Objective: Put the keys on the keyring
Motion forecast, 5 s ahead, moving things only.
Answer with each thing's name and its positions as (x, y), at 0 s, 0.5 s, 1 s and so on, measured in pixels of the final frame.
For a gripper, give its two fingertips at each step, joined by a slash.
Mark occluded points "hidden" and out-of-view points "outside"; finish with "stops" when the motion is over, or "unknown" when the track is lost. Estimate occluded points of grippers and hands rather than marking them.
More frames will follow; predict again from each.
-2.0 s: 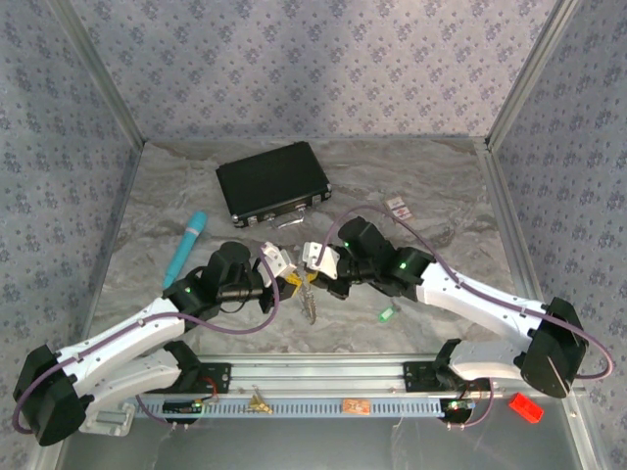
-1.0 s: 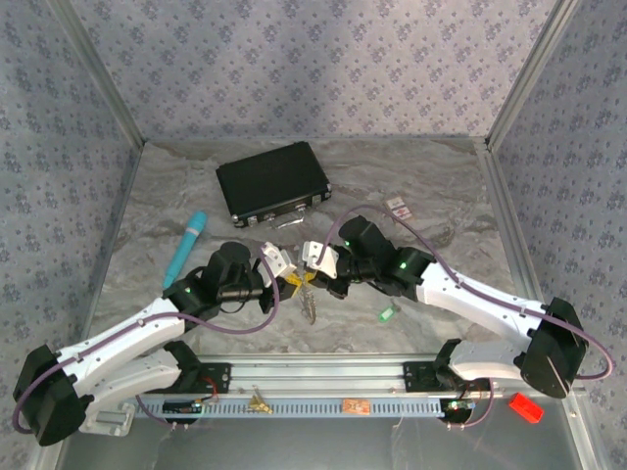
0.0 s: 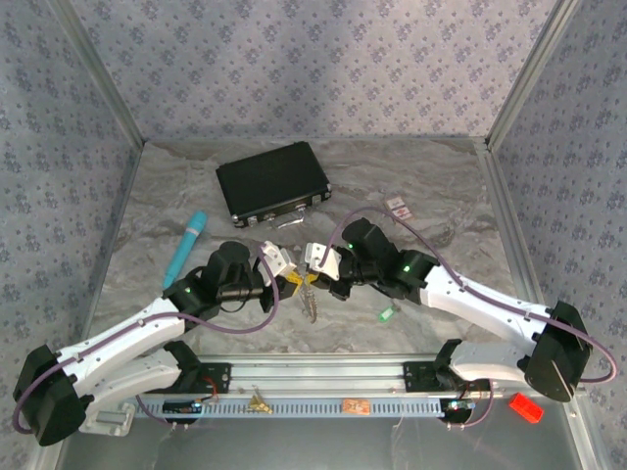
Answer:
robot's right gripper: (308, 277)/(308, 277) (307, 277)/(307, 276) (307, 277)/(307, 276) (305, 276)/(305, 276) (303, 276)/(303, 276) (302, 283)/(303, 278) (308, 295)/(309, 281) (313, 268)/(315, 257) (304, 275)/(305, 267) (305, 273)/(306, 265) (301, 275)/(301, 269)

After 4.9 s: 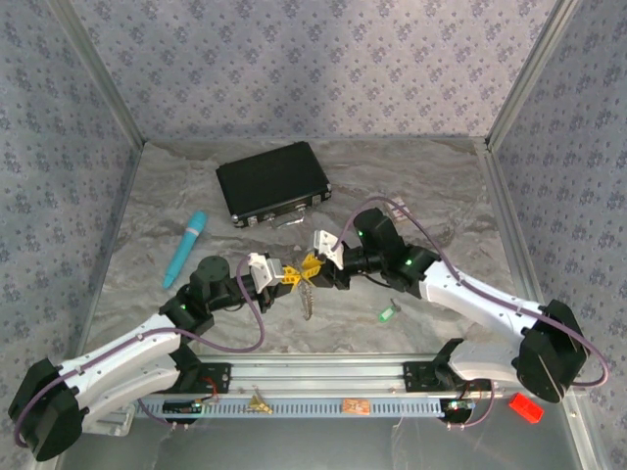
robot's left gripper: (300, 276)/(300, 276) (299, 277)/(299, 277) (296, 278)/(298, 282) (295, 282)/(297, 287) (296, 284)/(298, 290) (297, 284)/(299, 290) (298, 283)/(299, 285) (299, 282)/(299, 282) stops
robot's right gripper: (302, 276)/(303, 268) (299, 275)/(299, 274) (302, 279)/(302, 278) (300, 282)/(300, 282) (299, 282)/(299, 282) (298, 281)/(298, 280) (296, 281)/(296, 280) (309, 282)/(311, 267) (306, 283)/(307, 277) (306, 285)/(306, 281) (307, 286)/(307, 274)

